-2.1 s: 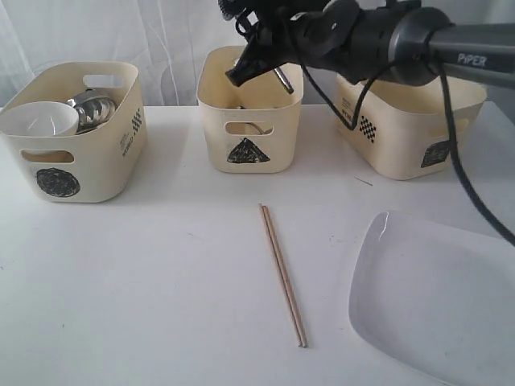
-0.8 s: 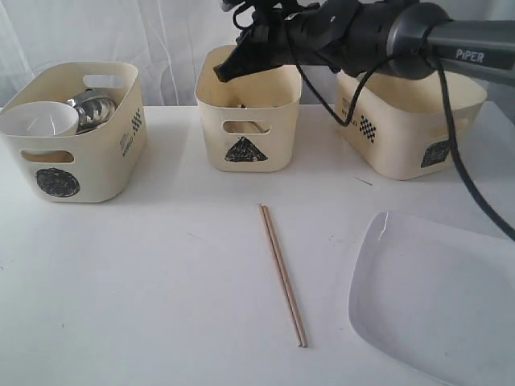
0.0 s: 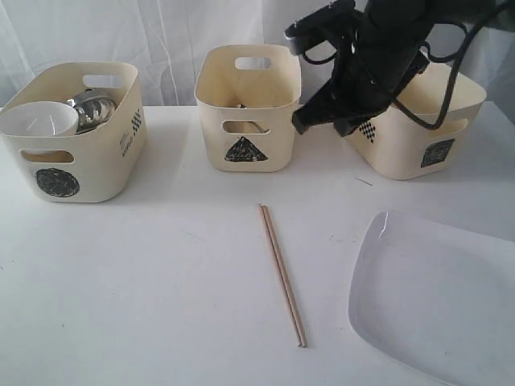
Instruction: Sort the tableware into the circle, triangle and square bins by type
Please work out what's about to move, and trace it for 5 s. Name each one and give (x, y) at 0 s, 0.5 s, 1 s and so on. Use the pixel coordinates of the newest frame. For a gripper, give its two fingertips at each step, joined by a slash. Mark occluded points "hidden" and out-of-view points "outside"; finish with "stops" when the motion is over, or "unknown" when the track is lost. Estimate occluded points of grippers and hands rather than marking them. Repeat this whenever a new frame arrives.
wooden chopstick: (281, 276) (281, 276) (281, 276) (282, 275) (278, 273) (254, 276) (246, 278) (246, 278) (208, 256) (171, 163) (171, 70)
wooden chopstick: (285, 276) (285, 276) (285, 276) (286, 275) (283, 274) (273, 274) stops
robot's right gripper: (327, 133)/(327, 133) (243, 232)/(255, 227) (258, 263)/(294, 253) (269, 274)/(295, 268) (277, 273)/(288, 270) (225, 187)/(225, 187) (201, 243)/(223, 234) (221, 269)/(242, 260) (196, 263)/(202, 262) (146, 144)/(152, 144) (149, 48)/(155, 49)

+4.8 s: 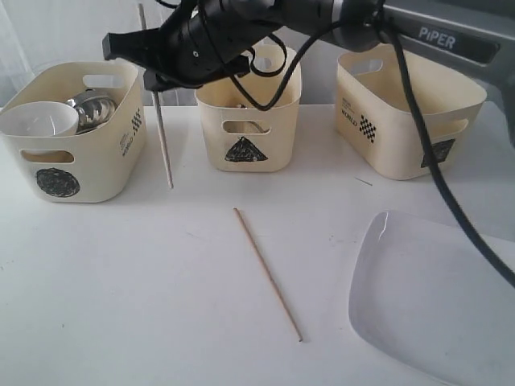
wooden chopstick: (156, 96) (189, 39) (280, 55) (268, 57) (254, 93) (252, 119) (252, 123) stops
wooden chopstick: (269, 274) (269, 274) (269, 274) (269, 274) (269, 274) (269, 274) (269, 274) (269, 274) (271, 279) (255, 188) (233, 73)
robot's right gripper: (149, 77)/(155, 78) (197, 11)/(203, 12) (280, 18)/(285, 19) (276, 26)/(280, 28) (257, 33)/(277, 35) (276, 103)/(277, 103) (255, 249)/(262, 244) (250, 266)/(266, 257) (259, 265)/(263, 263) (222, 129)/(227, 128) (222, 39)/(227, 39)

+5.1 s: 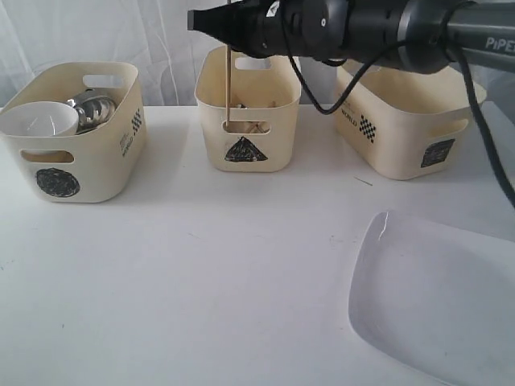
wooden chopstick: (229, 50) (238, 81) (248, 116) stops
white square plate: (452, 302) (452, 302) (452, 302) (452, 302) (452, 302) (441, 308) (429, 313) (418, 318) (400, 321) (346, 325) (336, 324)
robot's right gripper: (230, 28)/(235, 29) (268, 25)/(278, 28) (272, 51)/(280, 53) (477, 201)/(478, 201) outside outside (494, 276)/(504, 274) (473, 279)/(482, 276) (453, 296)/(462, 293) (421, 307)/(425, 308) (411, 304)/(414, 306)

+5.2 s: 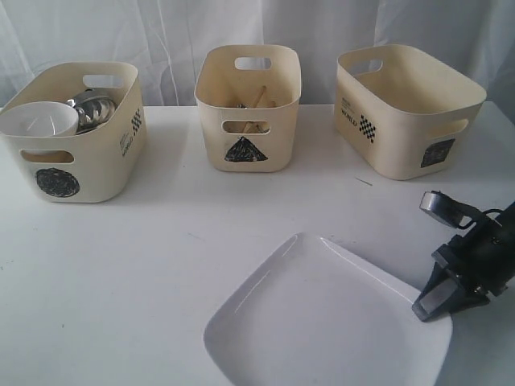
white square plate: (332, 323) (314, 302) (302, 239) (337, 150) (393, 56) (439, 15) (451, 51) (438, 77) (430, 87) stops
robot's right gripper: (419, 317)/(426, 320) (423, 322)/(427, 324) (405, 234)/(407, 235) (402, 66)/(404, 69) outside outside outside outside outside outside outside

